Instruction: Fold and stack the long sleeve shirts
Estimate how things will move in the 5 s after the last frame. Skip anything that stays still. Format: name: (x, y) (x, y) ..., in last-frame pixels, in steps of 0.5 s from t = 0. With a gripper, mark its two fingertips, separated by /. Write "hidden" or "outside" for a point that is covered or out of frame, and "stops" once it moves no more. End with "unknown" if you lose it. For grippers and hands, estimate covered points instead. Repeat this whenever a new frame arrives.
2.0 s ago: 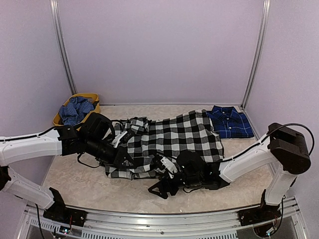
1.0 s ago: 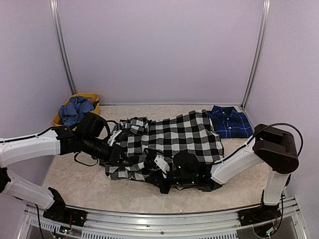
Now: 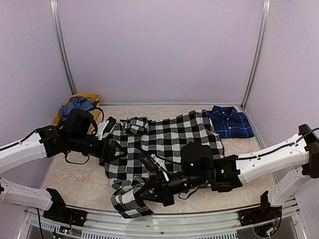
black and white checked shirt: (165, 156) (167, 153) (168, 153) (168, 152) (168, 152) (168, 152) (168, 152) (167, 151) (166, 149) (165, 147) (165, 147)
robot's left gripper: (115, 151)/(127, 154) (106, 141)/(118, 144) (122, 160)/(135, 167) (124, 163)/(139, 171) (130, 161)/(147, 171) (142, 151)/(157, 162) (147, 154)/(147, 154) (128, 142)/(128, 142) (122, 142)/(123, 142) (126, 126)/(126, 126) (127, 129)/(127, 129)
robot's right gripper: (135, 194)/(135, 194) (146, 152)/(146, 152) (152, 143)/(152, 143) (163, 133)/(165, 141) (163, 130)/(166, 139) (171, 135)/(176, 141) (188, 148)/(197, 150) (203, 160)/(215, 160) (206, 170)/(218, 168) (203, 169)/(213, 166) (197, 176)/(208, 170)

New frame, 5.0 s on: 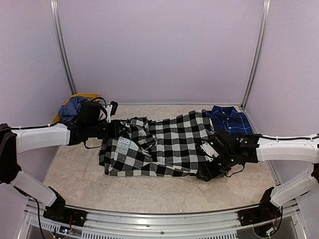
robot's left gripper: (127, 129)/(127, 129) (127, 130)/(127, 130) (123, 129)/(123, 129) (114, 134)/(114, 134) (114, 128)/(115, 128) (116, 124)/(117, 124) (117, 124)/(117, 124) (115, 123)/(115, 123) (115, 123)/(115, 123) (119, 128)/(119, 128) (125, 124)/(125, 124)
robot's right gripper: (196, 176)/(207, 170) (202, 179)/(210, 173) (208, 178)/(208, 178) (206, 189)/(206, 189) (207, 174)/(207, 174) (208, 162)/(212, 159) (209, 163)/(215, 160) (211, 156)/(211, 156) (209, 154)/(211, 153) (211, 153)/(216, 150) (209, 152)/(216, 148)

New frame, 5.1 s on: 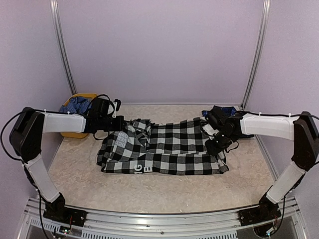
robot's left gripper: (126, 125)/(126, 125) (132, 145)/(132, 145) (138, 159)/(139, 159) (130, 137)/(132, 138) (117, 133)/(127, 136) (123, 125)/(137, 125) (129, 135)/(136, 133) (133, 120)/(133, 120) (141, 145)/(142, 147) (134, 173)/(146, 185) (123, 153)/(135, 156)
robot's right gripper: (208, 152)/(215, 148) (203, 152)/(210, 148) (197, 152)/(204, 149) (193, 154)/(200, 151) (193, 158)/(200, 154) (194, 160)/(201, 157) (194, 162)/(201, 159) (194, 163)/(201, 160) (192, 162)/(199, 159) (190, 157)/(197, 154) (189, 158)/(196, 155)

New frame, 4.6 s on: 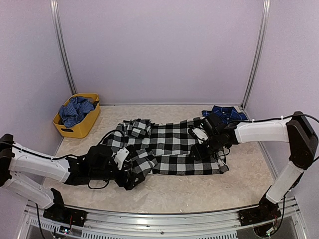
robot's left gripper: (131, 166)/(144, 178) (125, 153)/(136, 154) (130, 156)/(135, 156) (134, 158)/(135, 158) (133, 150)/(133, 150) (142, 147)/(142, 147) (150, 158)/(155, 162) (150, 160)/(157, 164) (136, 161)/(147, 168) (122, 153)/(133, 158) (121, 154)/(132, 158)
robot's right gripper: (189, 157)/(197, 154) (189, 158)/(196, 155) (189, 160)/(197, 157) (189, 161)/(196, 158) (189, 162)/(196, 159) (183, 155)/(190, 153) (173, 156)/(181, 153) (166, 157)/(175, 154) (151, 159)/(161, 155) (143, 161)/(153, 155) (144, 160)/(151, 155)

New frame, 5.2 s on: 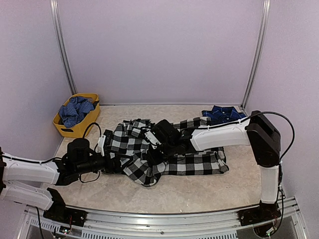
robot's left gripper: (121, 154)/(132, 158) (117, 153)/(129, 155) (119, 154)/(130, 156) (114, 145)/(129, 148) (115, 147)/(130, 151) (106, 148)/(122, 150) (106, 153)/(122, 153) (109, 160)/(126, 160) (107, 158)/(123, 158) (108, 156)/(124, 156) (111, 155)/(126, 155)
robot's right gripper: (147, 159)/(151, 157) (154, 149)/(154, 149) (147, 115)/(147, 115) (139, 97)/(140, 97) (144, 88)/(144, 88) (147, 89)/(147, 89) (170, 125)/(170, 125) (189, 156)/(191, 156) (195, 164)/(204, 165) (200, 160)/(212, 163) (197, 165)/(206, 167)

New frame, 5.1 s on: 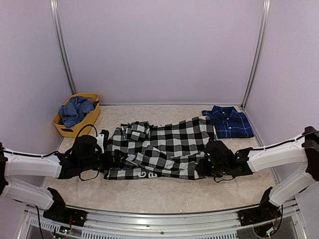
robot's left gripper: (111, 155)/(127, 155) (111, 155)/(127, 155) (110, 152)/(126, 151) (104, 144)/(119, 141) (108, 150)/(121, 149) (107, 150)/(122, 151) (109, 151)/(124, 152) (112, 151)/(127, 152) (118, 153)/(135, 156) (118, 159)/(137, 164) (118, 162)/(137, 166)
robot's right gripper: (196, 167)/(205, 169) (197, 171)/(201, 171) (196, 163)/(196, 163) (169, 99)/(169, 99) (152, 97)/(152, 97) (153, 98)/(153, 98) (195, 139)/(195, 139) (207, 144)/(207, 144) (210, 157)/(210, 157) (207, 156)/(216, 155) (206, 163)/(213, 163)

